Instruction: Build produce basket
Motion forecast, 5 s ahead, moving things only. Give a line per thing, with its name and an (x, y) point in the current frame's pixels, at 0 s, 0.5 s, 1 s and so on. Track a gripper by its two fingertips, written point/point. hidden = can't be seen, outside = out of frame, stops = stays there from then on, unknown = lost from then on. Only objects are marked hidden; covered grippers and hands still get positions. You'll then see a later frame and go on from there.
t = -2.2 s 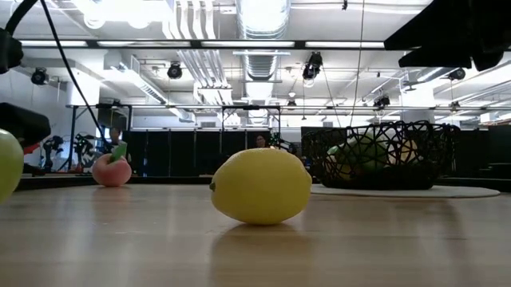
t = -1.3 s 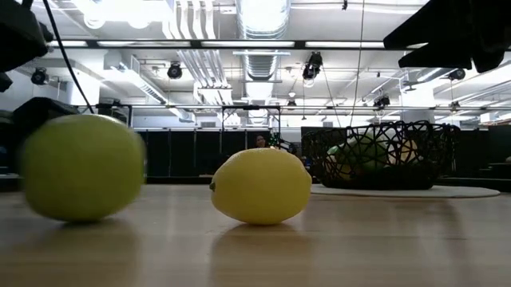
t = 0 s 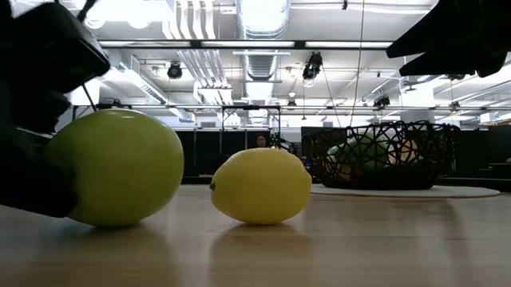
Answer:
green apple: (114, 167) (92, 167) (178, 142) (265, 118) (351, 94) (342, 134) (331, 148) stops
robot's left gripper: (135, 198)/(76, 194) (165, 189)/(109, 188) (151, 162)/(110, 154) (299, 57)/(298, 43) (360, 95)/(372, 93) (344, 129)/(358, 131) (337, 135)/(352, 138) (331, 101)/(342, 102) (268, 101)/(275, 100) (196, 123)/(198, 119) (172, 151)/(172, 144)
robot's right gripper: (388, 69)/(401, 85) (388, 69)/(401, 85) (389, 69)/(402, 85) (434, 20)/(430, 50) (459, 22)/(451, 51) (455, 20)/(447, 45) (453, 18)/(446, 42) (453, 21)/(446, 45) (456, 63)/(452, 82) (470, 99)/(441, 123) (400, 184)/(367, 180)

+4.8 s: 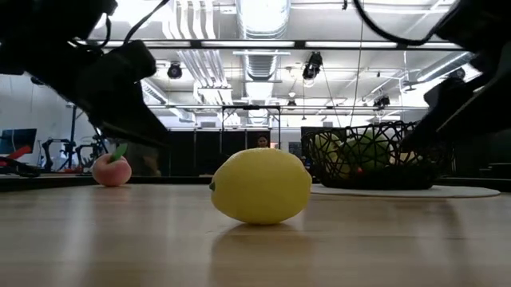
green apple: (328, 150) (328, 150) hidden hidden (328, 150) (328, 150) (329, 150) (332, 151) (335, 155) (339, 156) (340, 157)
yellow lemon: (261, 186) (261, 186) (271, 184) (282, 182) (304, 129) (329, 70) (367, 111) (383, 138) (378, 144) stops
robot's left gripper: (171, 145)/(172, 139) (180, 157)/(180, 148) (178, 170)/(178, 161) (178, 170)/(177, 160) (181, 167)/(180, 160) (218, 135)/(223, 130) (224, 137)/(233, 135) (231, 131)/(240, 128) stops
robot's right gripper: (439, 143)/(404, 155) (320, 229)/(299, 213) (223, 225)/(220, 209) (224, 224)/(223, 215) (275, 159)/(271, 166) (302, 81)/(310, 83) (357, 130)/(366, 133) (371, 166)/(380, 170) (366, 176)/(374, 178) (367, 178)/(376, 180) (370, 165)/(379, 167)

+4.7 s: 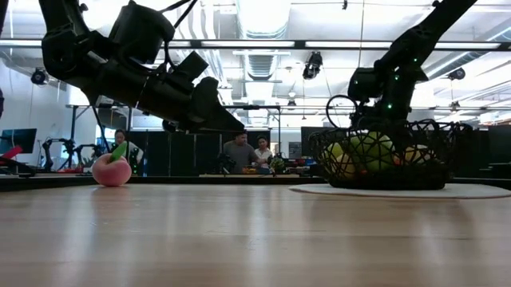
pink peach with green leaf: (112, 169) (112, 169) (112, 169) (112, 169) (112, 169) (111, 169) (109, 169) (128, 157) (212, 108) (318, 96) (330, 114)
robot's left gripper: (231, 130)/(241, 128) (231, 130)/(241, 128) (231, 130)/(241, 127) (189, 129)/(199, 129) (119, 123)/(131, 129) (106, 148)/(127, 160) (99, 156)/(115, 176) (106, 159)/(117, 174) (197, 100)/(207, 100) (299, 98)/(313, 97) (332, 121)/(351, 118)
robot's right gripper: (368, 176)/(378, 178) (370, 155)/(378, 158) (353, 107)/(362, 112) (335, 89)/(336, 100) (331, 96)/(331, 103) (333, 98)/(331, 104) (338, 109)/(336, 114) (348, 101)/(344, 108) (410, 74)/(405, 88) (417, 57)/(413, 72) (411, 59)/(410, 73)

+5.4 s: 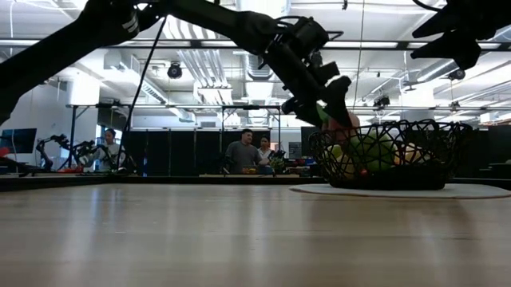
pink peach with green leaf: (340, 128) (337, 136) (332, 140) stops
robot's left gripper: (328, 127)/(347, 123) (325, 139)/(345, 134) (320, 127)/(341, 119) (288, 82)/(301, 75) (226, 76)/(237, 60) (174, 66)/(177, 43) (142, 58)/(136, 31) (142, 67)/(125, 37) (137, 78)/(118, 53) (137, 84)/(119, 59) (137, 89)/(119, 64)
robot's right gripper: (410, 58)/(409, 72) (410, 59)/(410, 73) (414, 66)/(413, 79) (431, 91)/(431, 102) (423, 34)/(410, 46) (416, 26)/(416, 26) (421, 38)/(421, 38) (418, 41)/(418, 41) (415, 57)/(415, 57) (415, 80)/(415, 80) (403, 92)/(403, 92)

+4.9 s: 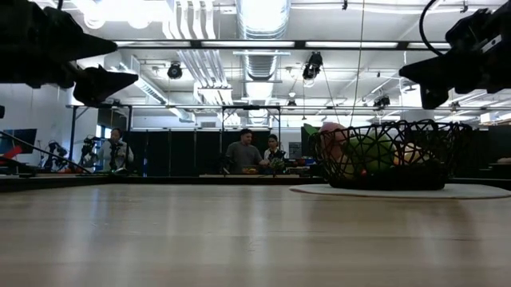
robot's left gripper: (137, 87)/(120, 62) (136, 87)/(123, 73) (132, 95)/(127, 91) (131, 87)/(131, 87) stops

